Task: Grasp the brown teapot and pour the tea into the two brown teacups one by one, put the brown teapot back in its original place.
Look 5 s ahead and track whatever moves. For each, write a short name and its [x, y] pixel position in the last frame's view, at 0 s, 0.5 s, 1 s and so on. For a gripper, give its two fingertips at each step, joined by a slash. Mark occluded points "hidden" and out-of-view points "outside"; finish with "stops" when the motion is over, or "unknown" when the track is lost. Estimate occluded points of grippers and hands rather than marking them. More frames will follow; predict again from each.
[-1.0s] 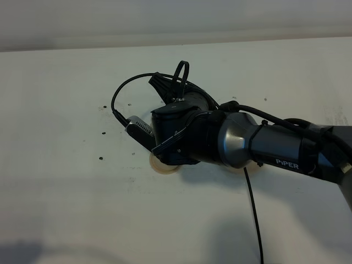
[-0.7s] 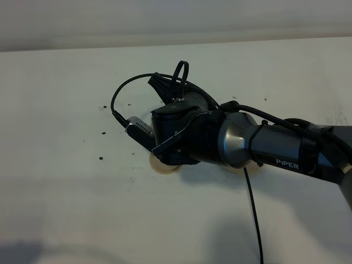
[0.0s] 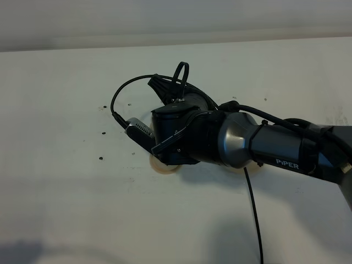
brown teapot: hidden hidden hidden [175, 124] [177, 127] [195, 160] [207, 147] [222, 137] [245, 141] [244, 146] [244, 146]
black robot gripper: [205, 130]/[201, 125] [205, 131]/[201, 125] [205, 133]/[203, 127] [202, 131]/[203, 125] [202, 140]/[205, 135] [219, 174]/[224, 170] [229, 163]/[234, 159] [242, 155]/[246, 151] [261, 161]/[266, 157] [259, 167]/[264, 163] [258, 169]/[266, 162]

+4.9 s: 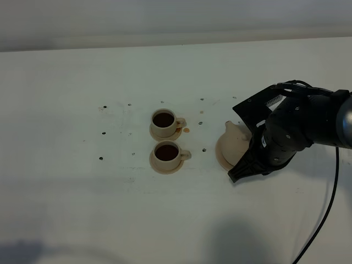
black robot gripper: [259, 167]/[264, 163] [265, 186]/[288, 170] [309, 224]/[332, 208] outside outside outside outside outside outside outside outside

